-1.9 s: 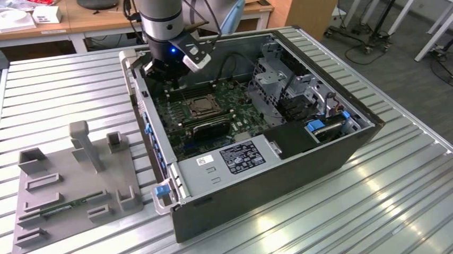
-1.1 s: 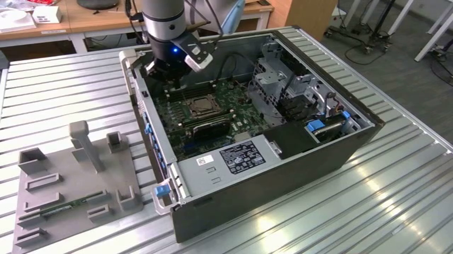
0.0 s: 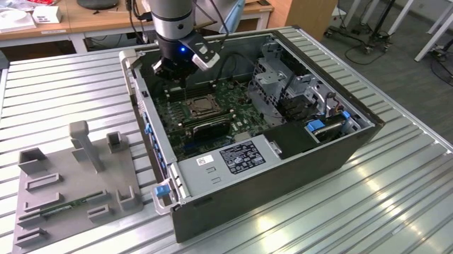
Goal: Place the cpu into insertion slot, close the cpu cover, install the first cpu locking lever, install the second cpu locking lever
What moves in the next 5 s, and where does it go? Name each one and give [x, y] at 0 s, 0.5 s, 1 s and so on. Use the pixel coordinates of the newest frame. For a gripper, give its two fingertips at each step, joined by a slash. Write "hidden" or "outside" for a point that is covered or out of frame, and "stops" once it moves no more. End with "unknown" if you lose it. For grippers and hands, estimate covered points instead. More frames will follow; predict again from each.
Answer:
metal cpu locking lever: [185, 92] [192, 92] [195, 92] stops
gripper: [183, 87]/[183, 87] [187, 86]/[187, 86] [191, 85]/[190, 86] [194, 85]/[194, 85] stops

